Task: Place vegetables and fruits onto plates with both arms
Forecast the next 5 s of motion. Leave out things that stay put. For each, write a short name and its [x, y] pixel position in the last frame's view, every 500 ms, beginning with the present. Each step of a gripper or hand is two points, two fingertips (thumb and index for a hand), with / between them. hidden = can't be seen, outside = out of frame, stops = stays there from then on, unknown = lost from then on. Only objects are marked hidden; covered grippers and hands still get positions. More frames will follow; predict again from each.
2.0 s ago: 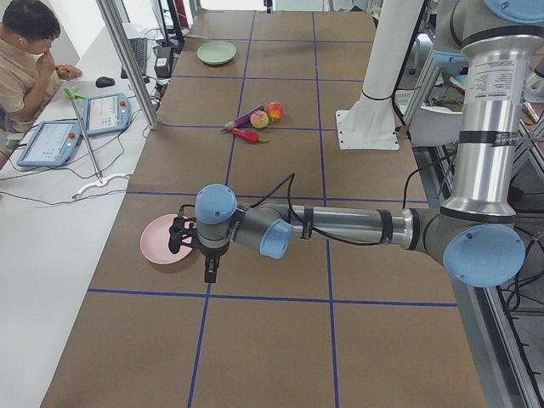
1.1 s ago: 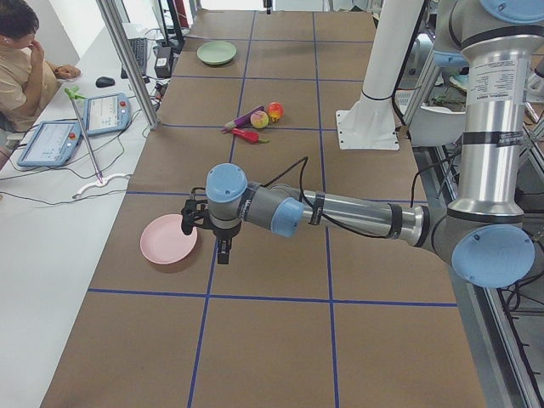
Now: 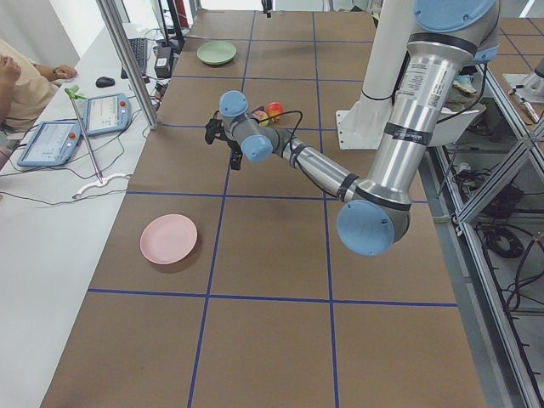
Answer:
red chili pepper: hidden [247, 136] [247, 136] [247, 136] [247, 136] [247, 136] [247, 135] [224, 141] [196, 179] [175, 214] [168, 237]
hand on the right: [70, 76]/[76, 73] [61, 80]/[65, 79] [56, 82]/[60, 82] stops
robot's left gripper: [237, 170]/[242, 149] [243, 151]/[249, 134] [242, 145]/[250, 130] [243, 141]/[252, 127] [247, 141]/[255, 128] [247, 143]/[255, 132] [248, 140]/[252, 135] [227, 145]/[230, 140] [202, 181]/[204, 174] [179, 224]/[180, 217] [172, 242]/[173, 234]
robot's right gripper: [269, 18]/[266, 15] [270, 20]/[266, 16] [270, 21]/[266, 17] [270, 21]/[266, 17] [271, 21]/[267, 18] [271, 22]/[267, 18] [271, 22]/[267, 18] [267, 22]/[263, 18] [261, 31]/[259, 27] [262, 46]/[262, 41] [270, 71]/[272, 64]

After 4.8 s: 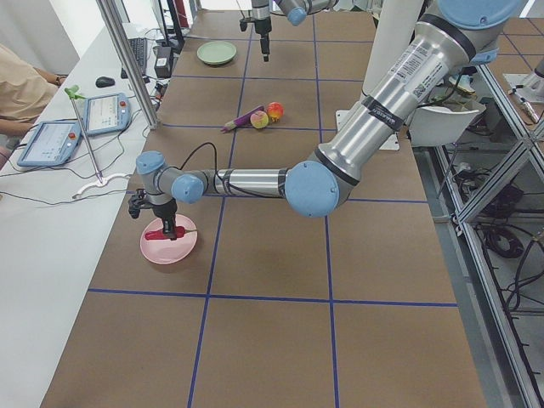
red chili pepper: [167, 234] [170, 243] [171, 248] stops
red pomegranate: [275, 111] [275, 111] [275, 111] [275, 111] [274, 110] [273, 109] [272, 108] [257, 89] [235, 62] [222, 46] [223, 45]
hand on the right: [56, 82]/[60, 82] [56, 82]/[60, 82] [56, 82]/[60, 82] [56, 82]/[60, 82] [48, 77]/[50, 76] [36, 69]/[35, 66] [24, 61]/[20, 56] [15, 54]/[10, 47] [7, 47]/[4, 39] [3, 43]/[0, 35] [3, 43]/[0, 35]
robot's left gripper: [174, 239]/[174, 232] [166, 243]/[167, 226] [164, 239]/[165, 219] [164, 238]/[165, 218] [164, 238]/[166, 219] [164, 237]/[166, 218] [164, 219]/[164, 200] [190, 176]/[184, 160] [221, 140]/[211, 127] [234, 134]/[223, 122] [234, 134]/[224, 123]
robot's right gripper: [267, 62]/[268, 56] [275, 92]/[278, 85] [279, 107]/[283, 100] [276, 111]/[280, 103] [274, 113]/[278, 106] [272, 115]/[276, 108] [272, 114]/[275, 108] [256, 89]/[261, 85] [228, 61]/[235, 56] [216, 48]/[224, 41] [218, 46]/[226, 39]

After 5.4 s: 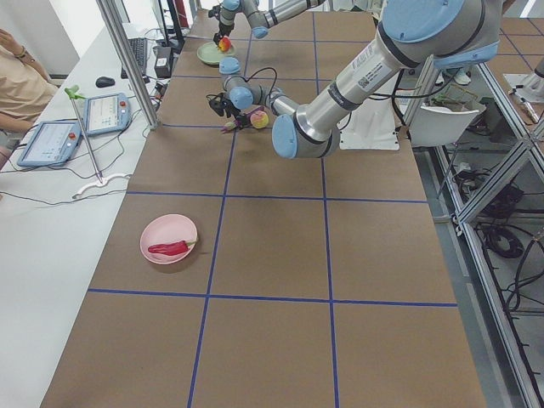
purple eggplant: [244, 119] [240, 116] [237, 112] [232, 109] [215, 121] [191, 143] [172, 175] [157, 222] [156, 226] stops
robot's left gripper: [240, 129]/[229, 118] [243, 128]/[232, 117] [240, 125]/[233, 117] [227, 114]/[223, 109] [215, 110]/[211, 105] [186, 135]/[183, 130] [155, 188]/[154, 182] [143, 230]/[142, 224] [148, 230]/[147, 222] [149, 232]/[148, 214] [148, 212]/[145, 195]
robot's right gripper: [218, 45]/[228, 37] [218, 45]/[228, 37] [217, 46]/[226, 38] [216, 48]/[225, 41] [216, 51]/[225, 44] [226, 67]/[235, 63] [243, 82]/[253, 80] [252, 88]/[262, 85] [254, 89]/[264, 86] [254, 89]/[264, 86] [263, 99]/[273, 97]

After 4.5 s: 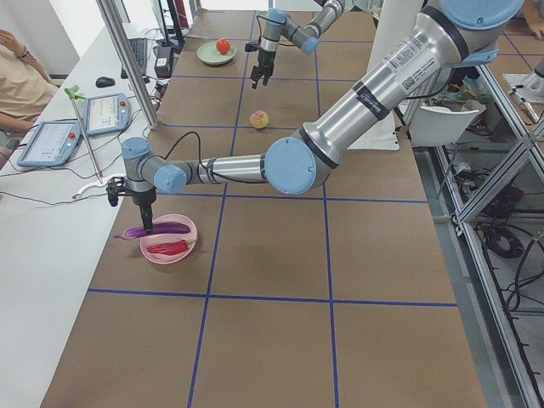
yellow-pink peach: [259, 120] [259, 120] [259, 120] [259, 120] [259, 119] [259, 119] [251, 108] [232, 82] [215, 60] [212, 53] [210, 50]
robot's left gripper: [149, 232]/[148, 214] [147, 213]/[144, 196] [149, 203]/[145, 185] [149, 202]/[146, 184] [149, 201]/[145, 183] [149, 200]/[145, 183] [150, 195]/[146, 177] [152, 190]/[148, 173] [162, 185]/[156, 168] [167, 185]/[161, 168] [168, 184]/[162, 167]
robot's right gripper: [254, 89]/[264, 86] [262, 99]/[272, 96] [262, 109]/[275, 109] [256, 111]/[271, 113] [255, 114]/[269, 116] [254, 117]/[267, 119] [249, 108]/[260, 110] [227, 82]/[238, 82] [211, 57]/[220, 54] [208, 53]/[217, 49] [206, 50]/[217, 45]

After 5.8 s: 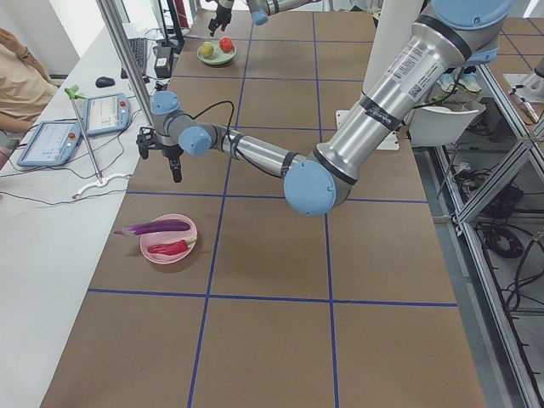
robot's left gripper: [178, 182]/[175, 163] [186, 193]/[187, 172] [192, 222]/[200, 201] [214, 250]/[224, 227] [230, 263]/[238, 238] [241, 260]/[247, 234] [253, 262]/[257, 236] [262, 264]/[266, 237] [270, 264]/[274, 237] [280, 263]/[283, 236] [287, 266]/[289, 239]
robot's right gripper: [213, 36]/[223, 31] [230, 22]/[235, 17] [246, 11]/[245, 5] [259, 4]/outside [264, 3]/outside [265, 3]/outside [271, 0]/outside outside [285, 0]/outside [291, 1]/outside [296, 1]/outside

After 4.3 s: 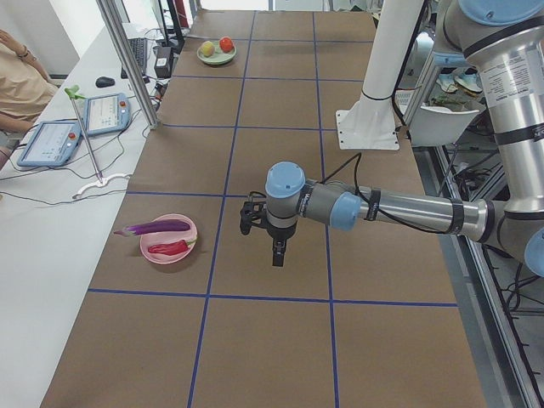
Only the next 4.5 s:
hand on the right: [3, 42]/[0, 34] [3, 41]/[0, 33] [4, 42]/[1, 35] [6, 46]/[2, 40] [14, 51]/[11, 46] [36, 58]/[41, 54] [58, 66]/[70, 63] [62, 70]/[72, 67] [65, 74]/[72, 71] [61, 78]/[68, 76]
robot's left gripper: [277, 263]/[280, 236] [284, 265]/[287, 238] [292, 263]/[294, 236] [298, 261]/[299, 233] [299, 259]/[300, 232] [290, 257]/[291, 230] [272, 248]/[274, 222] [263, 246]/[266, 220] stops
robot's right gripper: [288, 1]/outside [294, 1]/outside [299, 1]/outside [302, 1]/outside [304, 1]/outside [297, 3]/outside [286, 5]/outside stops

